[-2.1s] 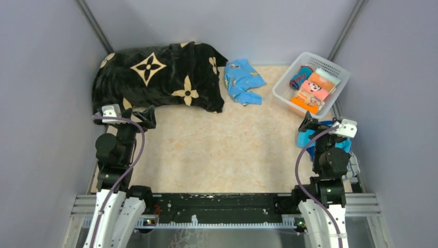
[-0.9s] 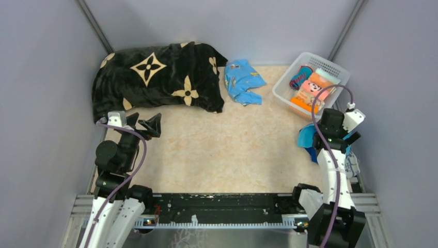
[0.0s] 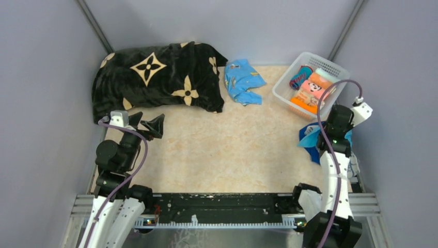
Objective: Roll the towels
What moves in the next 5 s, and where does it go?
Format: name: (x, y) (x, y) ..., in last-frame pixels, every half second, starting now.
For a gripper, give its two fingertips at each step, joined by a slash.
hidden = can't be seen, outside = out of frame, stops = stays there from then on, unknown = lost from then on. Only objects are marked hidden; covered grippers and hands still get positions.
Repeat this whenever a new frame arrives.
turquoise towel: (326, 138) (288, 110) (225, 135) (223, 136) (221, 138) stops
robot's left gripper: (143, 112)/(163, 114) (147, 112)/(167, 115) (151, 112)/(170, 116) (156, 115)/(174, 116) (160, 128)/(175, 122) (155, 135)/(167, 125) (156, 135)/(168, 125) (158, 136)/(170, 126) (157, 138)/(167, 126) (158, 137)/(163, 129) (157, 134)/(159, 130)
robot's right gripper: (336, 123)/(336, 123) (286, 76)/(286, 76) (186, 96)/(192, 93) (214, 123)/(225, 116) (244, 134)/(252, 132) (244, 139)/(250, 138) (241, 142)/(245, 142) (236, 139)/(240, 138) (241, 140)/(241, 139) (244, 134)/(245, 134) (245, 134)/(245, 134)

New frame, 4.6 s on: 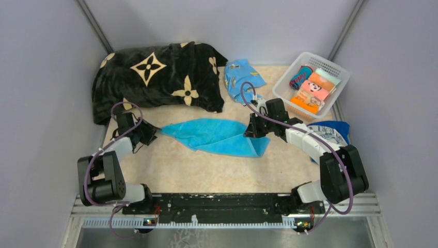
turquoise towel: (218, 137) (218, 137) (211, 132) (197, 118) (198, 122) (200, 136) (207, 139) (207, 142) (205, 146) stops
robot's left gripper: (156, 136)/(160, 129) (158, 132)/(160, 129) (158, 125)/(158, 125) (138, 95)/(138, 95) (121, 98)/(121, 98) (142, 117)/(142, 117) (156, 110)/(156, 110) (154, 122)/(154, 122) (151, 133)/(151, 133) (150, 140)/(150, 140) (150, 142)/(150, 142)
robot's right gripper: (245, 134)/(245, 134) (245, 134)/(245, 134) (246, 132)/(246, 132) (255, 108)/(256, 108) (264, 116)/(264, 116) (261, 127)/(262, 127) (261, 115)/(261, 115) (260, 122)/(260, 122) (259, 135)/(259, 135) (256, 147)/(256, 147) (256, 149)/(257, 149)

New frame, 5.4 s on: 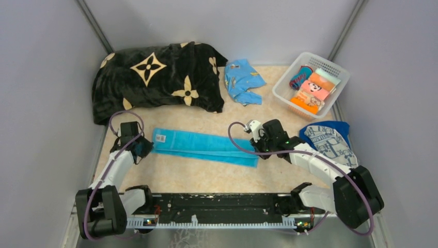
turquoise towel: (204, 147) (204, 147) (204, 147) (204, 147) (204, 147) (204, 148) (204, 148) (204, 147) (203, 147) (209, 147) (215, 146)
robot's left gripper: (151, 148)/(151, 148) (147, 152)/(152, 145) (142, 141)/(154, 131) (144, 132)/(158, 124) (149, 135)/(161, 129) (151, 143)/(161, 137) (147, 147)/(156, 143) (149, 132)/(159, 127) (165, 134)/(168, 131) (163, 135)/(169, 130) (164, 134)/(171, 128)
robot's right gripper: (256, 153)/(257, 152) (253, 155)/(258, 147) (246, 144)/(256, 138) (244, 144)/(254, 144) (243, 141)/(252, 141) (243, 142)/(252, 143) (244, 143)/(253, 144) (244, 138)/(253, 139) (246, 140)/(253, 143) (250, 135)/(256, 138) (259, 128)/(267, 131)

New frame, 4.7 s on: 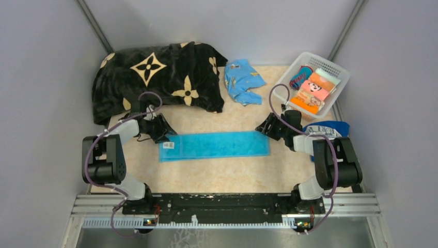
robot's left gripper: (169, 139)/(176, 133) (162, 145)/(170, 139) (161, 151)/(169, 145) (165, 151)/(171, 146) (168, 148)/(173, 143) (168, 149)/(168, 149) (162, 152)/(163, 152) (163, 161)/(163, 161) (159, 162)/(163, 158) (158, 149)/(164, 143) (172, 140)/(173, 139)
robot's right gripper: (257, 129)/(264, 132) (256, 129)/(264, 130) (248, 142)/(255, 143) (247, 141)/(254, 141) (247, 142)/(254, 142) (247, 142)/(254, 142) (252, 142)/(260, 143) (256, 142)/(264, 144) (255, 142)/(264, 144) (254, 136)/(262, 138) (250, 134)/(257, 137)

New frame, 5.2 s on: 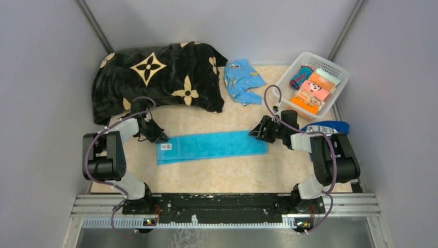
turquoise towel: (211, 147) (209, 148) (209, 148) (209, 148) (217, 146) (232, 142) (229, 142) (221, 145) (218, 146) stops
robot's left gripper: (167, 140)/(168, 139) (164, 145)/(168, 140) (153, 147)/(161, 139) (146, 134)/(157, 127) (144, 129)/(159, 122) (156, 128)/(169, 124) (177, 145)/(187, 140) (187, 149)/(192, 146) (192, 151)/(194, 150) stops
robot's right gripper: (250, 134)/(256, 137) (256, 133)/(264, 135) (256, 138)/(266, 138) (256, 142)/(263, 141) (258, 140)/(258, 140) (291, 122)/(291, 122) (248, 127)/(249, 127) (211, 144)/(211, 144) (204, 145)/(204, 145) (200, 148)/(200, 148) (196, 148)/(197, 148)

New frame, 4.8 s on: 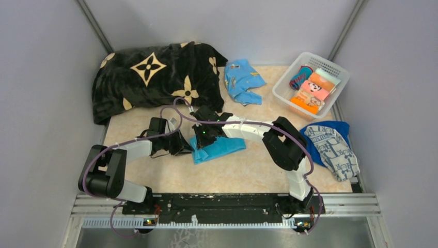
robot's left gripper: (192, 151)/(194, 150) (185, 151)/(190, 148) (186, 143)/(192, 140) (198, 144)/(200, 143) (193, 147)/(198, 143) (191, 143)/(197, 140) (190, 139)/(195, 135) (193, 126)/(203, 124) (180, 144)/(190, 140) (190, 137)/(197, 134) (205, 119)/(214, 117)
robot's right gripper: (198, 148)/(198, 148) (190, 149)/(196, 147) (215, 134)/(221, 133) (228, 141)/(232, 142) (234, 143)/(238, 145) (226, 122)/(229, 124) (229, 134)/(233, 135) (225, 161)/(231, 160) (231, 148)/(236, 146) (229, 160)/(230, 160) (222, 159)/(227, 157)

